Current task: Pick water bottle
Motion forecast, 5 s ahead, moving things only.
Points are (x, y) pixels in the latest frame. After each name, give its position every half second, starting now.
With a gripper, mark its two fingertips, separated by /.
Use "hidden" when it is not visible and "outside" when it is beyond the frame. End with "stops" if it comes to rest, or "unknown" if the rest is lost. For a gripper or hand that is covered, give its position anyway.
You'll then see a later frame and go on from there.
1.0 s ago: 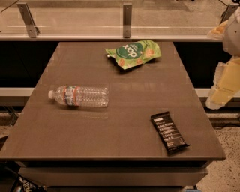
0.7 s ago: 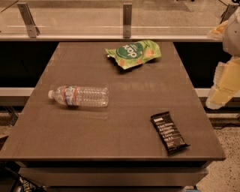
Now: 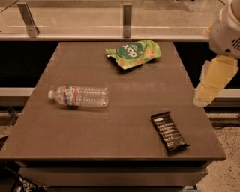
robot gripper: (200, 103)/(205, 35) (186, 104)/(193, 36) (172, 105)/(181, 37) (157, 105)/(165, 38) (142, 104)/(151, 40) (129, 103)/(138, 42) (119, 104)/(127, 47) (112, 105)/(119, 52) (108, 107)/(114, 55) (100, 110)/(106, 60) (91, 113)/(97, 63)

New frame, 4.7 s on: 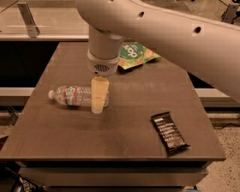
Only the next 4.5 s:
clear plastic water bottle: (80, 96) (80, 96) (80, 96) (80, 96) (79, 95) (79, 94) (79, 94) (79, 91) (81, 82) (82, 71)
robot gripper: (97, 111)/(103, 61) (88, 113)/(94, 64) (79, 116)/(85, 68) (82, 111)/(85, 75) (83, 104)/(84, 86) (83, 103)/(84, 87) (83, 102)/(84, 86) (84, 100)/(86, 84) (86, 90)/(89, 74) (88, 80)/(91, 64)

